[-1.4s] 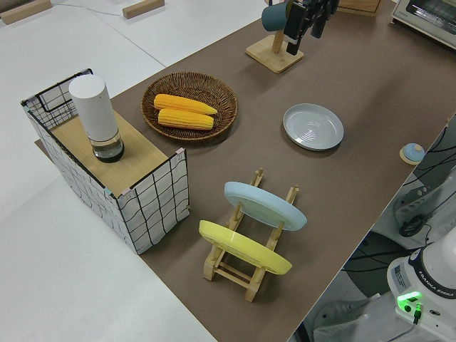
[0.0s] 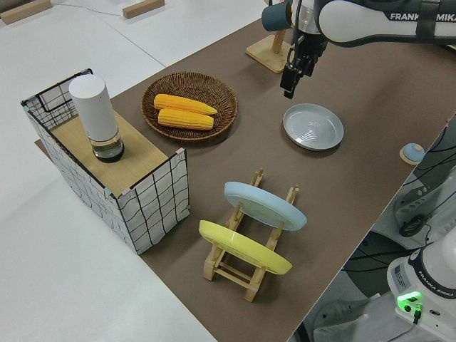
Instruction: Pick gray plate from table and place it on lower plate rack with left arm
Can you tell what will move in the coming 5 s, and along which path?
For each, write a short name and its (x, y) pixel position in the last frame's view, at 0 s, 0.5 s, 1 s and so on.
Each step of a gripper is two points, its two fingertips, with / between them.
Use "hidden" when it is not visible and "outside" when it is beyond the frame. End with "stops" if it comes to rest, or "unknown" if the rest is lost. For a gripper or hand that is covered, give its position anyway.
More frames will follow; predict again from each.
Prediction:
gray plate: (313, 127) (313, 127) (313, 127) (313, 127) (313, 127) (313, 125) (313, 124) (312, 121) (313, 113) (314, 105) (312, 104)
black robot gripper: (288, 97)/(308, 76) (290, 119)/(307, 98) (291, 141)/(305, 121) (294, 150)/(303, 134) (296, 149)/(301, 141) (298, 147)/(301, 142) (299, 145)/(301, 140) (300, 142)/(302, 137) (301, 129)/(303, 124) (301, 115)/(304, 111) (299, 109)/(302, 104)

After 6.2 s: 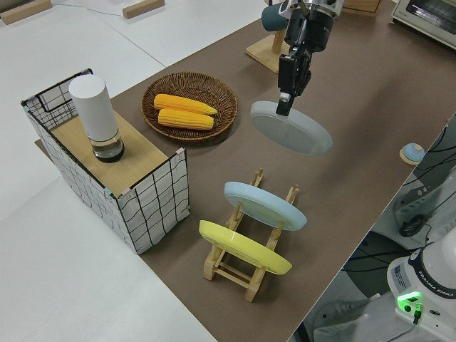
gray plate: (291, 128) (287, 141) (284, 152) (281, 161) (281, 167) (280, 173) stops
black robot gripper: (282, 115)/(286, 111) (281, 126)/(284, 122) (280, 137)/(283, 133) (280, 147)/(283, 143) (280, 152)/(283, 147) (281, 158)/(284, 152) (282, 139)/(289, 132) (282, 119)/(296, 111) (282, 103)/(301, 90) (281, 89)/(305, 71) (283, 66)/(311, 49)

